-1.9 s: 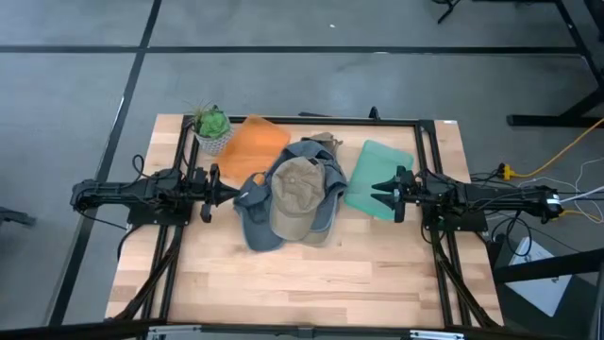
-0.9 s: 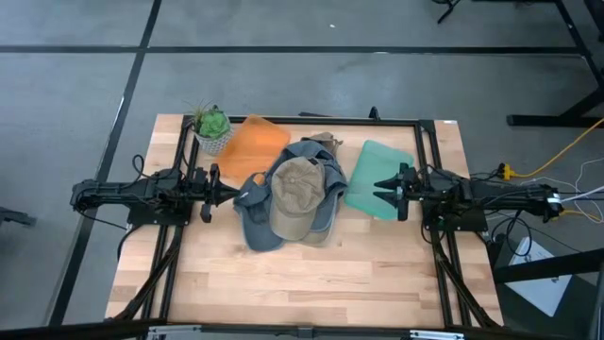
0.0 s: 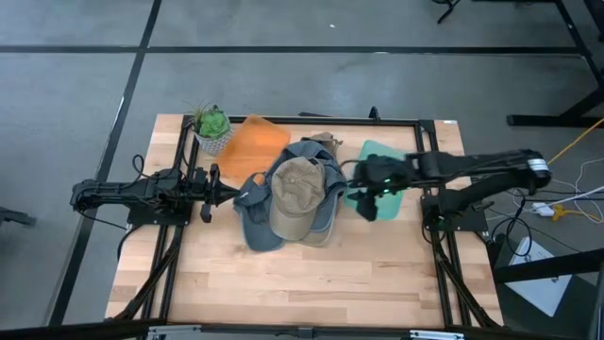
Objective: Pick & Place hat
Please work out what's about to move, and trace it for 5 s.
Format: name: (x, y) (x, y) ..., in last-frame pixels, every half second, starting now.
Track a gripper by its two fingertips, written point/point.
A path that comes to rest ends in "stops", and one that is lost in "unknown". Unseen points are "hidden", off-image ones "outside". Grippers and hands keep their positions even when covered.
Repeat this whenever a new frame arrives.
robot's right gripper: (345, 198)/(348, 189) (314, 213)/(316, 202) (300, 226)/(302, 216) (306, 216)/(302, 206) (312, 211)/(307, 202) (308, 222)/(302, 213) (297, 204)/(294, 195) (293, 189)/(291, 179) (292, 181)/(291, 172) (299, 183)/(298, 173) (297, 181)/(297, 180)

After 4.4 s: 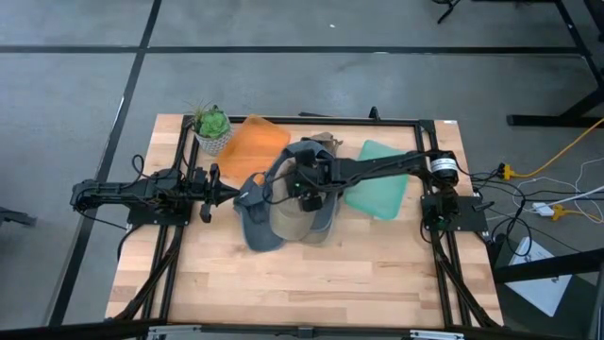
tan baseball cap: (296, 197) (296, 197) (289, 204) (281, 211) (278, 214) (280, 210) (277, 208) (276, 207) (276, 207) (279, 203) (286, 196)
blue baseball cap: (313, 192) (312, 192) (298, 194) (284, 195) (276, 196) (278, 196) (278, 196) stops
robot's right gripper: (299, 183)/(298, 173) (297, 181)/(297, 180) (299, 194)/(300, 194) (284, 198)/(284, 198) (275, 197)/(275, 197) (296, 198)/(297, 198) (288, 197)/(289, 196) (288, 195)/(289, 190) (284, 195)/(286, 188) (283, 188)/(284, 187) (283, 176)/(283, 174)

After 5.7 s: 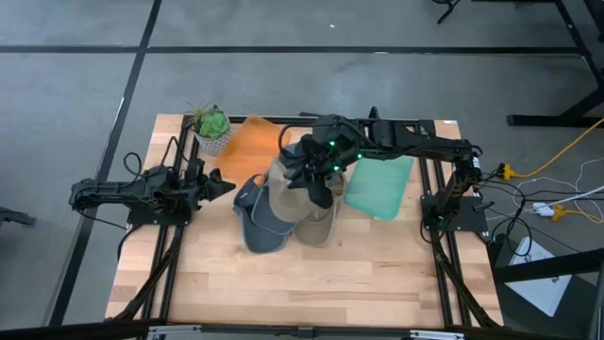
tan baseball cap: (294, 186) (293, 191) (292, 194) (293, 208) (279, 209) (277, 201) (278, 193) (277, 198) (274, 214) (270, 208) (270, 206)
robot's left gripper: (237, 187)/(236, 187) (247, 172)/(245, 183) (279, 171)/(275, 187) (282, 193)/(275, 202) (268, 200)/(268, 201) (270, 193)/(270, 193) (271, 186)/(271, 186) (266, 191)/(266, 191) (253, 204)/(252, 204) (256, 201)/(256, 201) (259, 198)/(259, 198)
robot's right gripper: (289, 186)/(289, 184) (288, 186)/(288, 184) (286, 190)/(285, 188) (285, 195)/(284, 193) (285, 197)/(284, 190) (292, 190)/(295, 176) (293, 191)/(296, 177) (292, 203)/(292, 202) (288, 220)/(288, 220) (293, 214)/(292, 207) (280, 208)/(278, 199)

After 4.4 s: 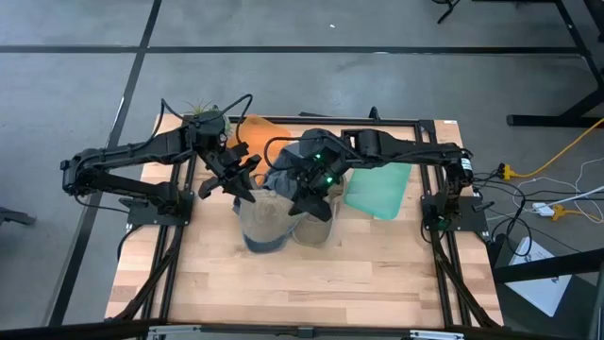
tan baseball cap: (270, 209) (270, 206) (280, 206) (294, 207) (333, 189) (368, 169) (386, 164) (384, 163) (380, 177) stops
robot's left gripper: (256, 201)/(255, 201) (258, 199)/(258, 199) (261, 196)/(261, 196) (267, 190)/(263, 194) (270, 186)/(264, 192) (276, 174)/(273, 181) (278, 169)/(275, 176) (278, 165)/(277, 172) stops
robot's right gripper: (291, 214)/(290, 209) (281, 210)/(279, 200) (274, 202)/(273, 199) (285, 207)/(285, 207) (332, 192)/(332, 192) (370, 161)/(370, 160) (383, 160)/(383, 159) (378, 162)/(378, 162) (378, 164)/(378, 163) (382, 159)/(382, 158) (390, 156)/(390, 155)

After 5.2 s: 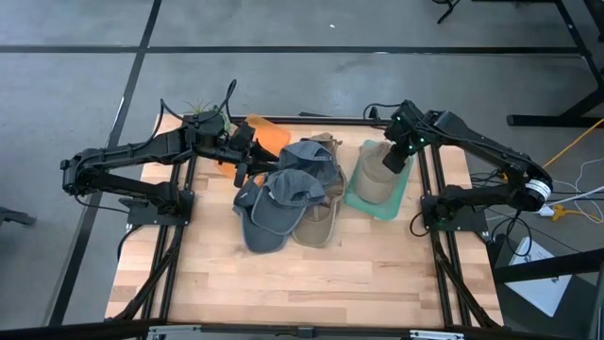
robot's left gripper: (279, 160)/(278, 167) (279, 160)/(278, 167) (279, 160)/(279, 167) (279, 158)/(279, 165) (280, 161)/(279, 167) (281, 182)/(281, 189) (284, 206)/(285, 213) (285, 206)/(287, 213) (288, 202)/(289, 210) (289, 191)/(291, 199) (286, 181)/(288, 189)
robot's right gripper: (391, 154)/(392, 153) (390, 154)/(395, 149) (399, 144)/(409, 137) (387, 141)/(397, 134) (355, 145)/(361, 136) (337, 177)/(340, 165) (332, 177)/(336, 165) (326, 171)/(332, 160) (331, 161)/(331, 160) (342, 136)/(342, 136) (341, 150)/(344, 145)

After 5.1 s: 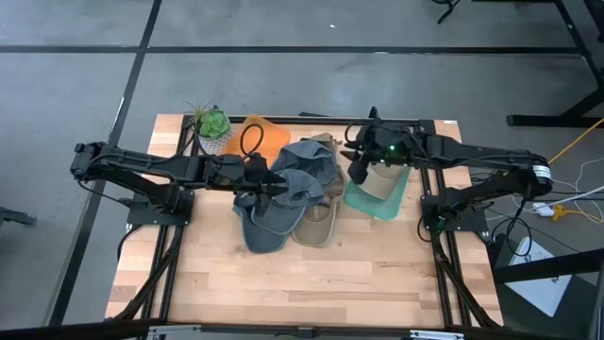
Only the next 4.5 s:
blue baseball cap: (305, 172) (305, 172) (305, 172) (311, 165) (326, 148) (333, 153) (335, 175) (333, 185) stops
robot's left gripper: (287, 181)/(289, 189) (287, 181)/(289, 189) (286, 180)/(289, 188) (284, 179)/(287, 187) (285, 175)/(287, 183) (288, 171)/(290, 180) (300, 168)/(300, 181) (306, 164)/(306, 180) (310, 168)/(309, 182) (314, 176)/(312, 189)
robot's right gripper: (340, 153)/(344, 146) (329, 169)/(336, 158) (330, 165)/(335, 158) (334, 155)/(334, 154) (340, 128)/(341, 127) (349, 139)/(349, 137) (351, 152)/(351, 150) (350, 154)/(350, 152) (343, 157)/(342, 156) (340, 157)/(340, 156)

